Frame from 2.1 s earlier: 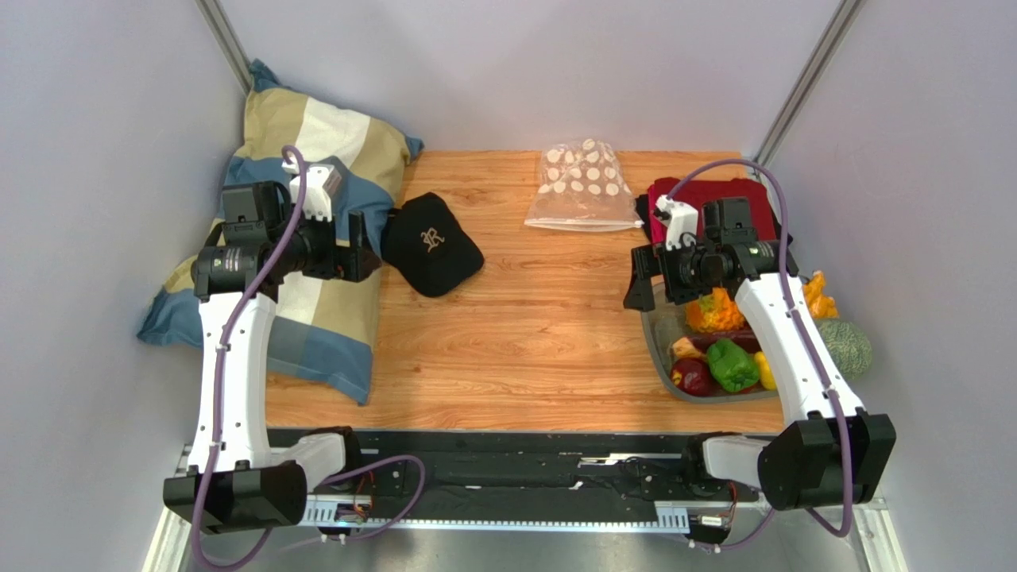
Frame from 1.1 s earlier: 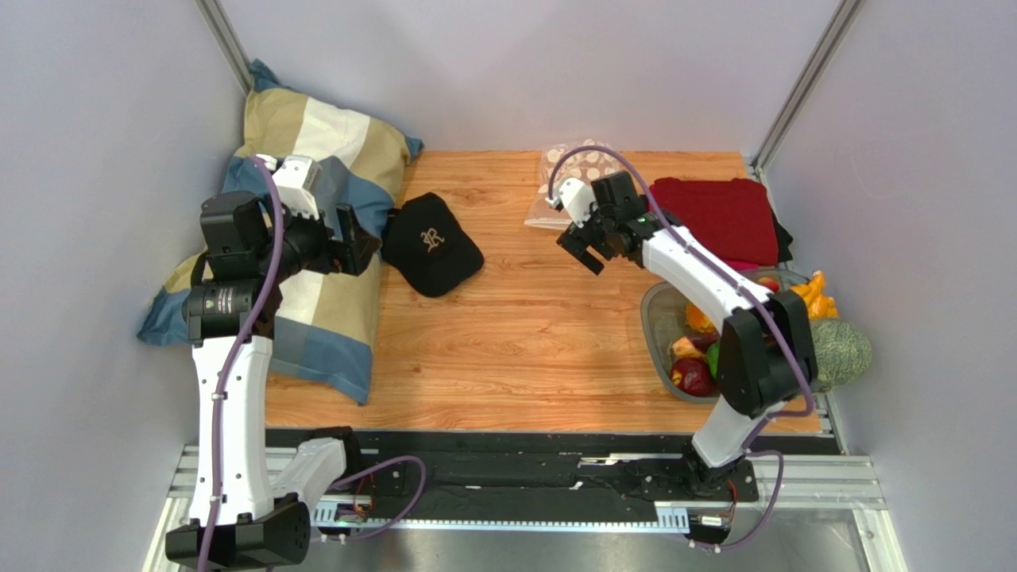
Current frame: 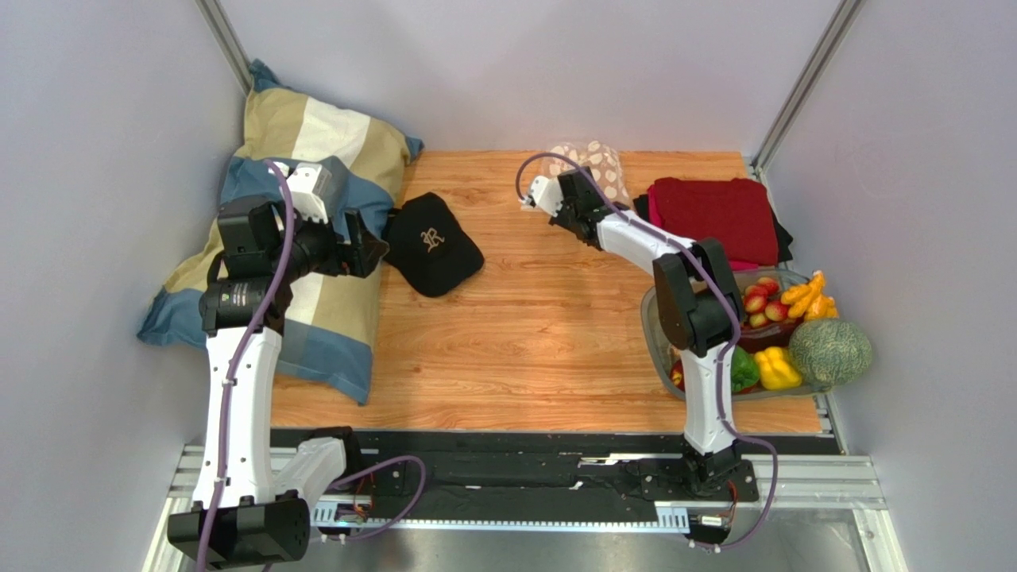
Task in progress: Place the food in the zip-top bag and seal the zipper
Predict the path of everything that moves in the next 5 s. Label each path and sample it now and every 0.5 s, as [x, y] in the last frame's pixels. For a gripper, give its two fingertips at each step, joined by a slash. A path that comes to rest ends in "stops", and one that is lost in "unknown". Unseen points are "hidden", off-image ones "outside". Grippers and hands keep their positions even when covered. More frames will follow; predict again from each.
clear dotted zip-top bag: [585, 183] [546, 191] [535, 217] [528, 237] [530, 247] [536, 253] [531, 260] [519, 266] [512, 274] [522, 287] [535, 265]
robot's left gripper: [344, 238]/[386, 245] [389, 230]/[423, 239] [484, 245]/[511, 257] [518, 271]/[540, 279] [536, 278]/[536, 278] [530, 272]/[530, 272] [528, 280]/[528, 280] [504, 272]/[504, 272] [469, 248]/[482, 254] [473, 263]/[500, 274] [456, 217]/[489, 231]
robot's right gripper: [588, 216]/[588, 216] [563, 183]/[564, 183] [540, 247]/[540, 247] [537, 246]/[537, 246] [531, 251]/[534, 254] [537, 244]/[552, 256] [537, 252]/[550, 262] [538, 267]/[538, 268] [547, 285]/[548, 285] [542, 293]/[542, 293] [546, 266]/[546, 266]

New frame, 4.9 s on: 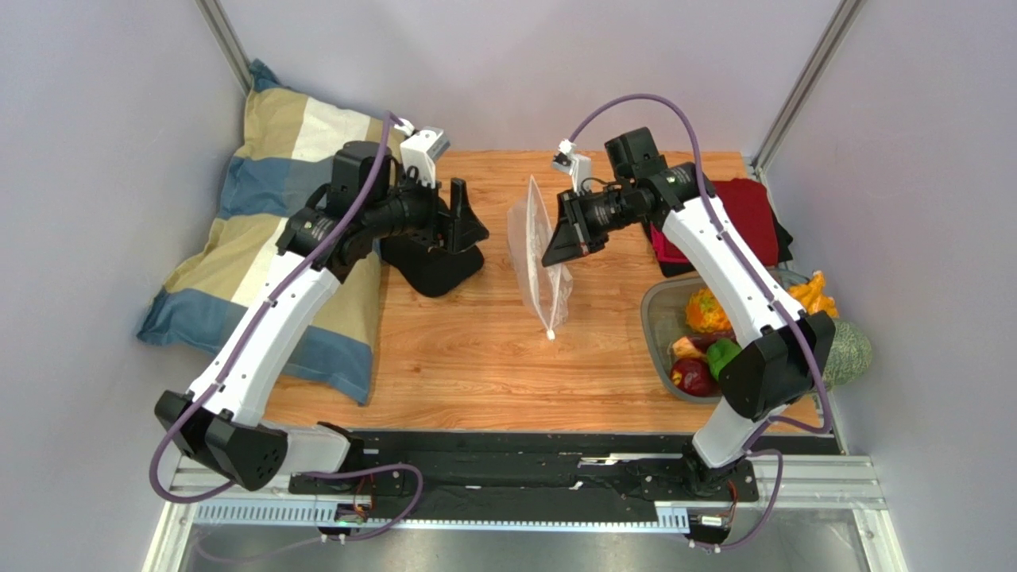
clear dotted zip-top bag: [537, 259] [529, 292] [527, 303] [527, 303] [523, 302] [512, 304] [500, 322] stops
robot's left gripper: [456, 220]/[488, 233] [474, 225]/[503, 252] [478, 231]/[506, 253] [481, 256]/[492, 265] [474, 249]/[495, 267] [482, 269]/[482, 269] [471, 285]/[471, 285] stops
robot's right gripper: [543, 263]/[544, 263] [540, 294]/[540, 294] [531, 302]/[532, 302] [529, 299]/[529, 299] [521, 301]/[521, 301] [519, 290]/[520, 287] [595, 253]/[614, 234] [675, 332]/[698, 299] [691, 323]/[694, 299] [692, 352]/[690, 332] [683, 348]/[683, 343]

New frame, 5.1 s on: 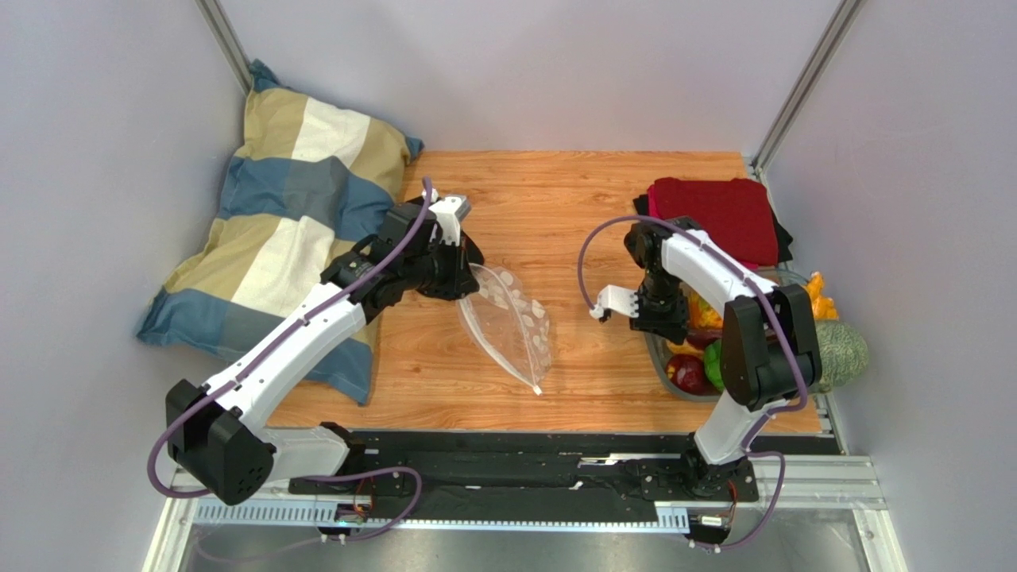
clear dotted zip-top bag: [507, 324] [508, 324] [511, 325] [512, 326] [513, 323] [516, 311] [517, 302] [518, 300] [526, 296] [535, 292] [538, 300]
dark red and orange meat slab: [723, 338] [707, 327] [697, 322] [679, 306] [671, 293] [642, 261] [585, 233] [539, 250] [527, 270] [536, 280] [542, 304]
green bell pepper: [726, 364] [703, 356] [689, 352] [684, 349] [677, 347] [667, 346] [663, 346] [663, 346] [663, 346] [663, 346] hidden
dark red apple: [686, 372] [666, 354] [659, 345] [656, 339] [656, 335] [658, 328] [659, 322] [659, 321] [659, 321] [659, 321] hidden
green netted melon: [826, 353] hidden [787, 356] stops
robot's left gripper: [479, 287]/[479, 287] [480, 288]/[480, 288] [481, 289]/[481, 289] [482, 290]/[482, 290] [482, 290]/[482, 290] [490, 275]/[490, 275] [486, 274]/[486, 274] [489, 270]/[489, 270] [492, 269]/[492, 269] [502, 264]/[502, 264] [508, 269]/[508, 269]
robot's right gripper: [679, 342]/[679, 337] [664, 319]/[664, 314] [655, 301]/[655, 295] [639, 288]/[639, 282] [638, 270]/[640, 264] [642, 235]/[646, 230] [625, 179]/[629, 175] [560, 205]/[564, 199] [531, 243]/[535, 237] [530, 259]/[534, 252] [529, 309]/[532, 302]

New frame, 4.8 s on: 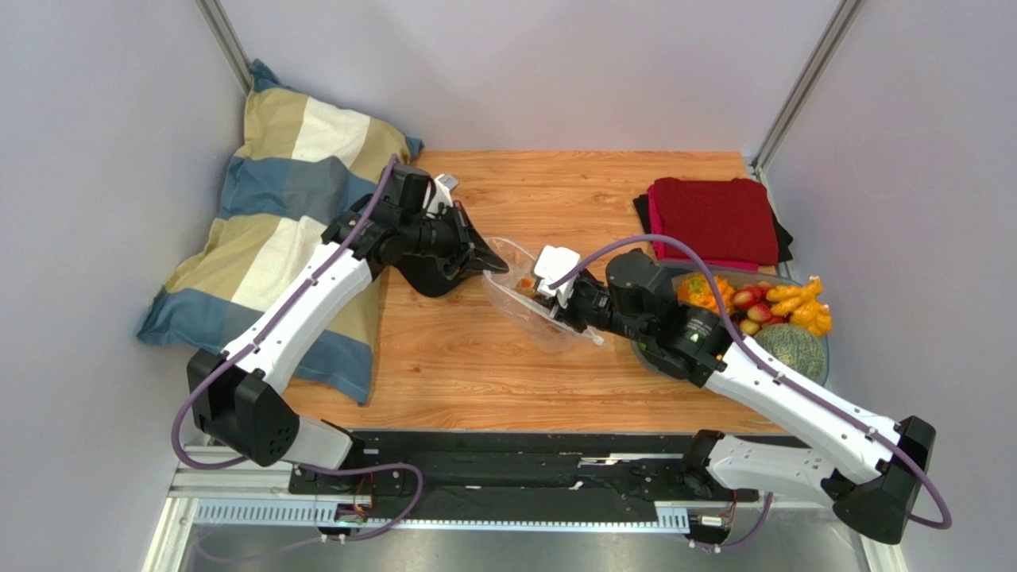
clear dotted zip-top bag: [537, 294] [539, 310] [517, 313] [516, 312] [520, 316] [539, 338] [540, 339] [539, 336] [524, 313] [524, 319] [531, 324]
dark red and orange meat slab: [542, 299] [543, 313] [520, 321] [521, 321] [527, 328] [546, 352] [547, 353] [545, 348] [529, 326] [526, 336] [528, 337]
robot's left gripper: [507, 267]/[507, 267] [502, 284]/[502, 284] [477, 295]/[477, 295] [473, 294]/[473, 294] [467, 297]/[469, 294] [424, 264]/[458, 268] [451, 297]/[477, 299] [466, 307]/[466, 307] [471, 284]/[471, 284] stops
robot's right gripper: [534, 296]/[537, 290] [523, 306]/[525, 300] [521, 315]/[532, 280] [555, 327]/[562, 283] [552, 309]/[552, 308] [561, 305]/[561, 305] [561, 309]/[561, 308] [564, 309]/[564, 309] [579, 322]/[579, 322] [575, 337]/[579, 294] [646, 327]/[681, 300]

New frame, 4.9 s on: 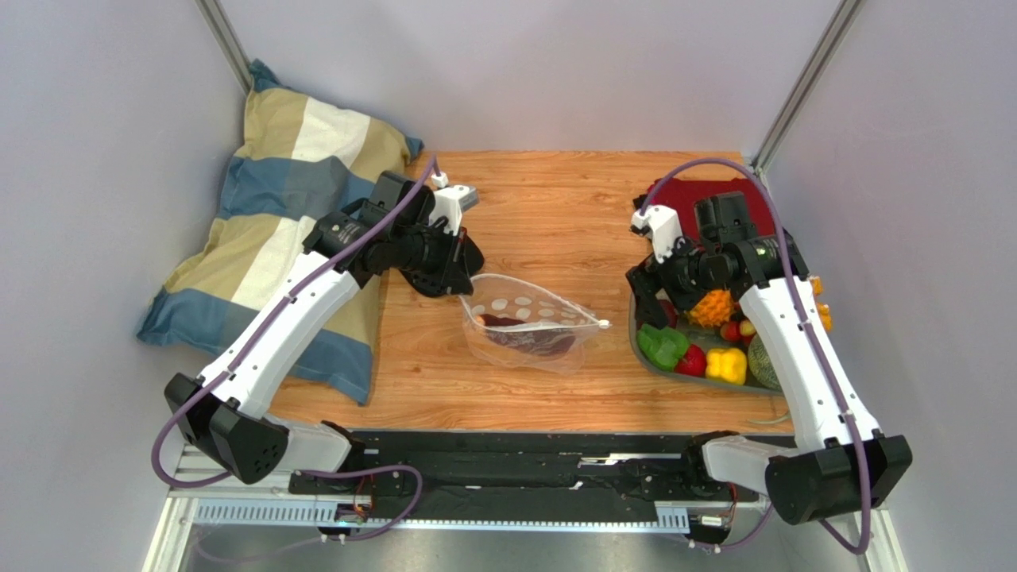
green bell pepper: [663, 346] [663, 346] [663, 346] [669, 328] [671, 310] [640, 229] [537, 270] [513, 297] [562, 345] [568, 351] [567, 351]
robot's right gripper: [637, 318]/[667, 290] [652, 352]/[684, 325] [651, 359]/[677, 335] [657, 335]/[681, 315] [660, 317]/[685, 297] [637, 245]/[661, 219] [547, 293]/[556, 256] [521, 320]/[526, 281] [551, 348]/[558, 299] [647, 284]/[674, 255] [676, 360]/[703, 343]

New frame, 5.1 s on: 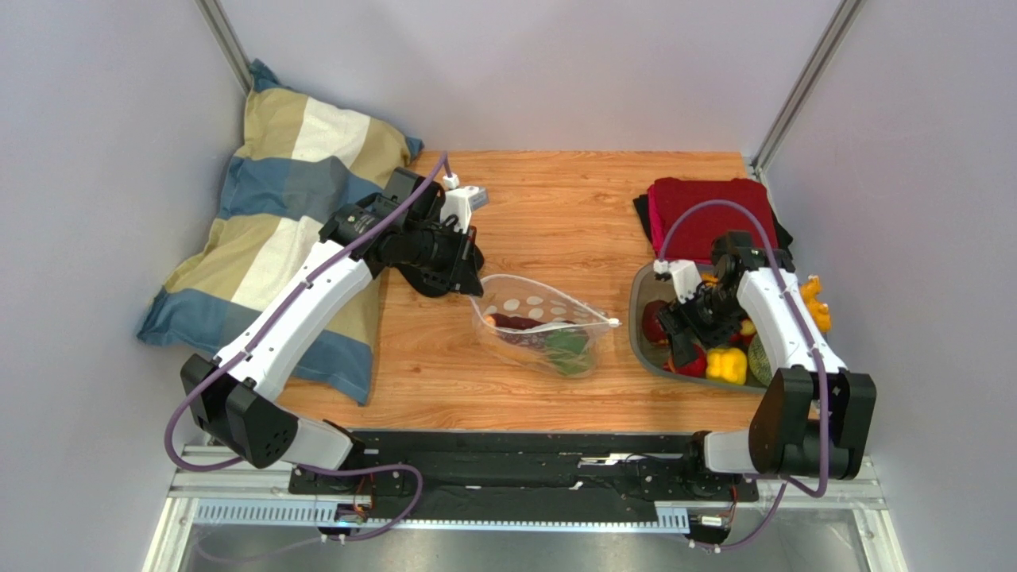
bright red pomegranate: [688, 359] [688, 358] [687, 343] [661, 245] [547, 281] [526, 336] [526, 348] stops
robot's right gripper: [676, 365]/[703, 347] [672, 364]/[696, 348] [678, 345]/[697, 332] [672, 252]/[694, 236] [544, 287]/[551, 257] [522, 327]/[533, 278] [664, 252]/[700, 215] [812, 281]/[854, 253] [812, 296]/[845, 268] [797, 306]/[816, 286] [805, 299]/[811, 293]

